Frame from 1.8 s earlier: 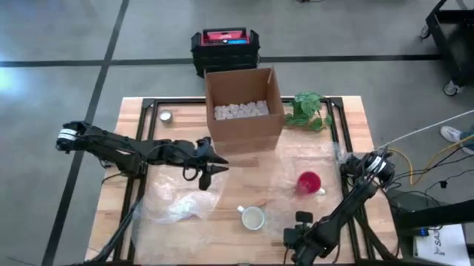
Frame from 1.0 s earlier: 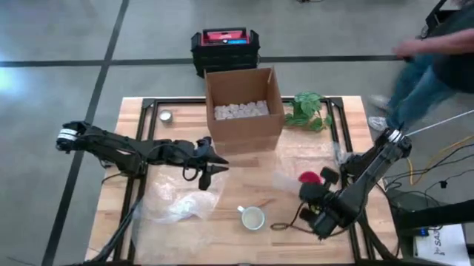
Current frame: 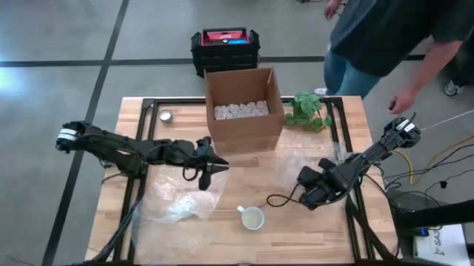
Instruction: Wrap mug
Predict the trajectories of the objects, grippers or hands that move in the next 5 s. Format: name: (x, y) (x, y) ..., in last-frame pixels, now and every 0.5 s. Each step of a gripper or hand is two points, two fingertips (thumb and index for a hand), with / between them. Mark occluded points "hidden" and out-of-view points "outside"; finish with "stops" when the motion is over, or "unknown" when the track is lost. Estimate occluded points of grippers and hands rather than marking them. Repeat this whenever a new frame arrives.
left gripper: (229, 163)/(229, 168) (229, 163)/(229, 168) (229, 163)/(229, 168) (244, 165)/(244, 170) (270, 172)/(269, 178) (281, 177)/(280, 183) (281, 177)/(280, 183) (281, 177)/(281, 183) (280, 176)/(279, 182) (277, 175)/(276, 180) (273, 173)/(272, 178)
right gripper: (304, 183)/(307, 187) (299, 183)/(301, 186) (295, 183)/(298, 186) (290, 181)/(291, 185) stops
hand on the left: (334, 15)/(328, 19) (315, 20)/(307, 26) (330, 30)/(323, 35) (327, 31)/(320, 36) (330, 30)/(323, 35) (315, 34)/(308, 40) (279, 41)/(272, 47) (244, 47)/(237, 53) (222, 51)/(216, 57) outside outside
hand on the right: (390, 104)/(390, 112) (457, 127)/(461, 135) outside outside outside (428, 83)/(430, 94) outside outside outside outside outside

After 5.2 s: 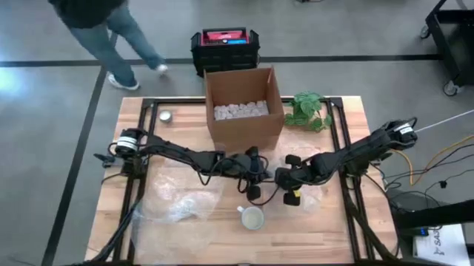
left gripper: (272, 173)/(271, 177) (281, 172)/(280, 177) (286, 176)/(285, 182) (283, 178)/(282, 184) (281, 178)/(280, 185) (282, 179)/(281, 185) (283, 179)/(282, 184) stops

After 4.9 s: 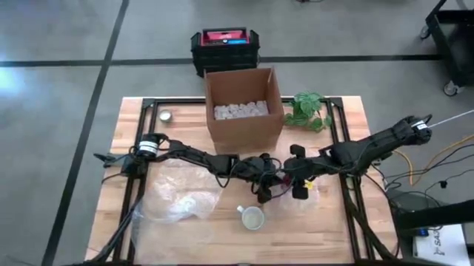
right gripper: (293, 174)/(294, 179) (289, 179)/(290, 183) (291, 177)/(292, 181) (291, 182)/(292, 186) stops

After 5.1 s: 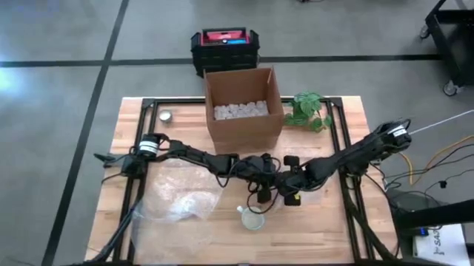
clear bubble wrap sheet: (299, 173) (299, 173) (299, 173) (300, 173) (301, 173) (301, 173) (302, 173) (302, 177) (301, 181) (301, 185) (299, 187)
left gripper: (284, 178)/(283, 183) (284, 179)/(283, 184) (284, 179)/(283, 184) (284, 180)/(283, 184) (284, 182)/(283, 185) (284, 182)/(283, 185) (284, 182)/(283, 185) (284, 182)/(283, 185) (284, 182)/(283, 185) (284, 182)/(284, 185) (275, 181)/(273, 185)
right gripper: (290, 180)/(290, 185) (292, 179)/(293, 183) (292, 179)/(292, 183) (298, 169)/(300, 175) (307, 150)/(313, 158) (303, 141)/(309, 148) (305, 144)/(310, 148) (308, 149)/(311, 152) (302, 163)/(305, 166) (296, 177)/(298, 180) (293, 180)/(295, 183)

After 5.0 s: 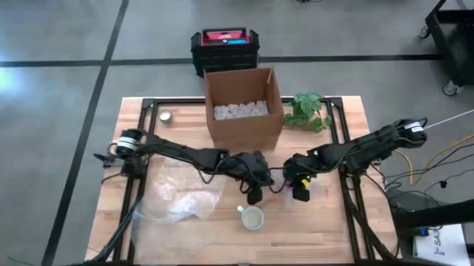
left gripper: (275, 181)/(273, 185) (273, 168)/(273, 172) (287, 174)/(286, 179) (295, 179)/(294, 184) (295, 181)/(293, 185) (294, 181)/(293, 185) stops
right gripper: (293, 180)/(295, 183) (293, 180)/(295, 183) (295, 179)/(297, 182) (298, 174)/(300, 179) (297, 176)/(300, 180) (297, 175)/(299, 180) (297, 175)/(299, 180) (301, 176)/(304, 181) (314, 164)/(319, 173) (311, 172)/(316, 178) (302, 182)/(305, 186)

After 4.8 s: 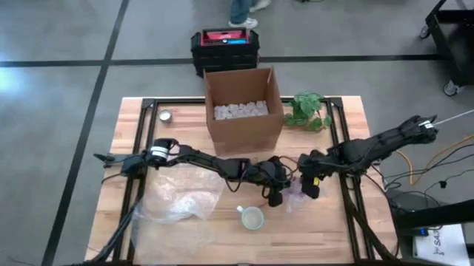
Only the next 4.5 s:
red mug: (298, 187) hidden hidden hidden hidden (298, 193) (298, 193) (297, 194) hidden (297, 197)
clear bubble wrap sheet: (302, 189) (297, 191) (295, 194) (296, 195) (298, 196) (299, 197) (298, 198) stops
left gripper: (292, 183)/(290, 186) (290, 183)/(288, 187) (289, 185)/(287, 189) (289, 187)/(288, 192) (290, 190)/(288, 195) stops
right gripper: (306, 178)/(310, 183) (295, 188)/(298, 192) (293, 190)/(295, 194) (298, 185)/(300, 190) (303, 181)/(305, 186) (307, 177)/(310, 183) (308, 182)/(311, 188) (300, 189)/(302, 194) (296, 193)/(298, 197) (302, 195)/(304, 200)

